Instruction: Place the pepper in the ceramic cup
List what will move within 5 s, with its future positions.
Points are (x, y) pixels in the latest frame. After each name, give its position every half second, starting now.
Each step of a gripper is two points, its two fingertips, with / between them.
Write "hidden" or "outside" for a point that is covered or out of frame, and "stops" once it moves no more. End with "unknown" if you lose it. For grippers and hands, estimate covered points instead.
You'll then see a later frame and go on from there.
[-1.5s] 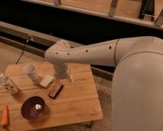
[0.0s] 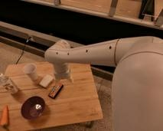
robot's right gripper: (57, 86)/(73, 84) (57, 86)/(73, 84) (57, 86)/(73, 84) (57, 86)/(73, 84) (57, 86)/(73, 84) (57, 86)/(73, 84) (54, 84)/(69, 81) (42, 84)/(57, 78) (29, 89)/(44, 80) (21, 94)/(36, 83) (16, 103)/(31, 89)

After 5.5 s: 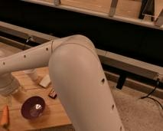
robot's right gripper: (10, 108)/(25, 92) (7, 113)/(22, 96) (9, 114)/(24, 97) (8, 112)/(23, 97) (7, 111)/(23, 97) (4, 117)/(20, 101) (4, 117)/(20, 101) (4, 117)/(20, 101) (0, 114)/(16, 98) outside/(0, 95) outside

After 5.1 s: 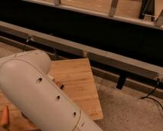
orange pepper: (5, 117) (5, 117) (5, 117) (5, 117) (5, 117) (5, 117) (5, 117) (4, 117) (3, 117) (3, 116) (1, 114)
robot's right gripper: outside outside outside/(1, 108) outside/(5, 112) outside/(7, 113) outside/(9, 113) outside/(9, 113) outside/(10, 114) outside/(6, 117) (0, 118)/(1, 117) outside

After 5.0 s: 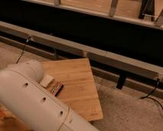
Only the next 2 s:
orange pepper: (1, 114) (1, 106) (3, 100) (7, 96) (12, 94)
robot's right gripper: outside outside (1, 98)/(2, 97) (6, 95)/(7, 94) (11, 93)/(13, 92)

